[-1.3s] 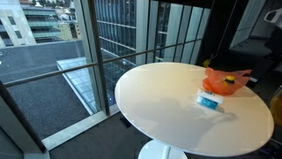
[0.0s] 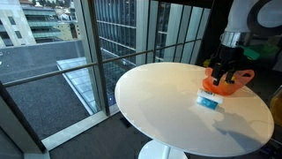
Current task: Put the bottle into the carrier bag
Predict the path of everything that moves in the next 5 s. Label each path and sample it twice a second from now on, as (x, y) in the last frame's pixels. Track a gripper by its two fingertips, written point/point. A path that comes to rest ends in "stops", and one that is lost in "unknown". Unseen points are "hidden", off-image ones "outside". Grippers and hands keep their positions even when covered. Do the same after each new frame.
white bottle: (210, 96) (210, 96) (210, 96) (210, 96) (210, 96) (210, 96) (210, 89) (212, 75) (215, 64) (218, 63) (222, 67)
gripper: (228, 80)/(216, 85) (228, 81)/(216, 86) (222, 84)/(210, 88) (217, 88)/(206, 92) (215, 90)/(203, 95) (212, 94)/(204, 98) (210, 87)/(203, 90) (212, 73)/(206, 74) (217, 64)/(210, 64) (219, 63)/(212, 62) (224, 67)/(216, 66)

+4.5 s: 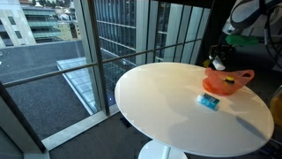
white bottle: (217, 63) (221, 67) (222, 74) (219, 80) (215, 84) stops
gripper: (219, 63)/(212, 62) (224, 67)/(216, 66) (225, 72)/(217, 71) (225, 75)/(215, 74) (226, 70)/(211, 69) (222, 70)/(208, 69) (217, 75)/(203, 76) (214, 77)/(201, 77) (210, 78)/(197, 79) (208, 80)/(198, 81) (203, 80)/(201, 81)

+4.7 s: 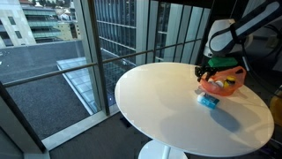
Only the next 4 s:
jar with yellow lid: (230, 83) (228, 83) (226, 83) (223, 82) stops
gripper: (206, 81)/(199, 81) (202, 79)/(202, 79) (203, 72)/(203, 72) (207, 67)/(207, 67) (212, 63)/(212, 63) (217, 66)/(210, 66) (230, 65)/(216, 66) (248, 59)/(234, 62) (266, 51)/(254, 56)

